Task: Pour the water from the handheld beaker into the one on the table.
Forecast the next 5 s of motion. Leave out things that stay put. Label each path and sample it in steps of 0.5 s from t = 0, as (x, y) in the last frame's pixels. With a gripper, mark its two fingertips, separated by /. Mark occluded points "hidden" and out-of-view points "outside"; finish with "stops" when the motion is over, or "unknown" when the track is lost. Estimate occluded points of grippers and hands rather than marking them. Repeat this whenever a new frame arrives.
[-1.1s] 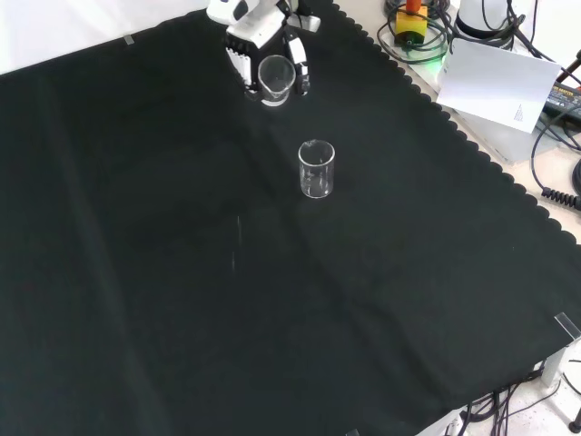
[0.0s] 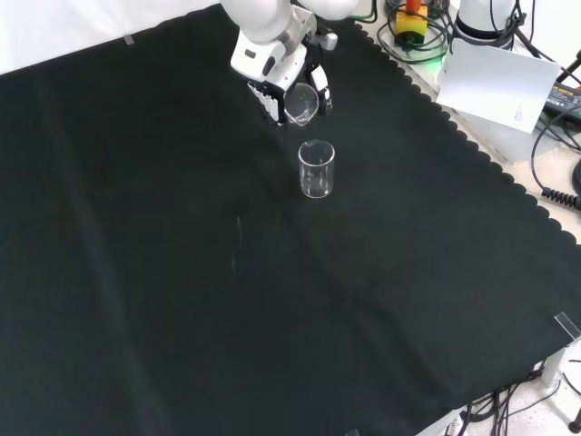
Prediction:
clear glass beaker: (300, 103) (303, 109) (309, 114) (312, 117) (314, 119) (314, 122) hidden hidden hidden hidden hidden
robot gripper: (278, 124)/(325, 112) (282, 132)/(328, 115) (287, 137)/(332, 117) (290, 139)/(335, 117) (291, 140)/(336, 118) stops

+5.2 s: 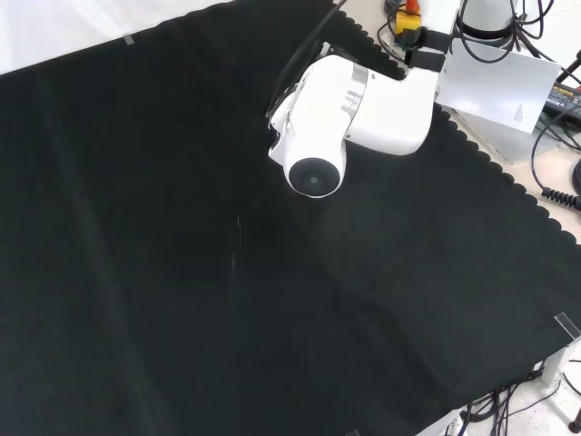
robot gripper: (295, 138)/(337, 116) (295, 137)/(337, 116) (296, 136)/(338, 115) (296, 136)/(338, 115) (297, 136)/(339, 115) (299, 136)/(340, 116) (298, 137)/(340, 116) (295, 138)/(337, 116) (290, 136)/(334, 114) (281, 132)/(327, 112) (272, 128)/(319, 111)

